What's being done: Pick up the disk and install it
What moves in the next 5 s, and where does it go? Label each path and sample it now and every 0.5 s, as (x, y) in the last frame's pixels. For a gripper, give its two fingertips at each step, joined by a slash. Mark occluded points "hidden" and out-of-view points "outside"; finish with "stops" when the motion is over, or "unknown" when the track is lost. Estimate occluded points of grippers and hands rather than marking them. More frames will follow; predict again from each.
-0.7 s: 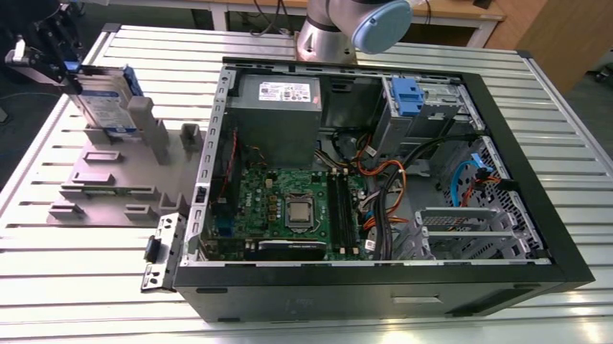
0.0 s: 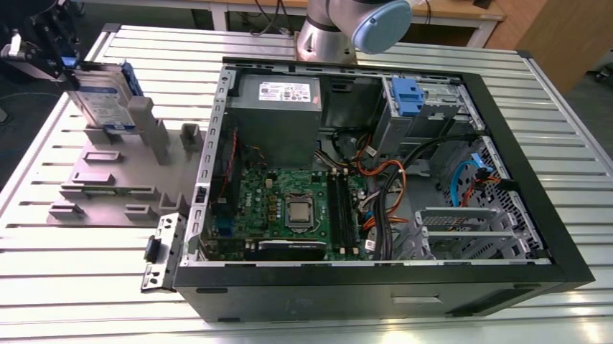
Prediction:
hard disk in blue caddy: (106, 98) (105, 96) (104, 94) (103, 91) (101, 88) (99, 84) (97, 81) (96, 80) stops
gripper: (79, 76)/(73, 88) (78, 74)/(71, 86) (77, 71)/(70, 83) (75, 68)/(68, 80) (73, 65)/(66, 77) (71, 61)/(63, 73) (68, 56)/(60, 68) (67, 54)/(59, 66) stops

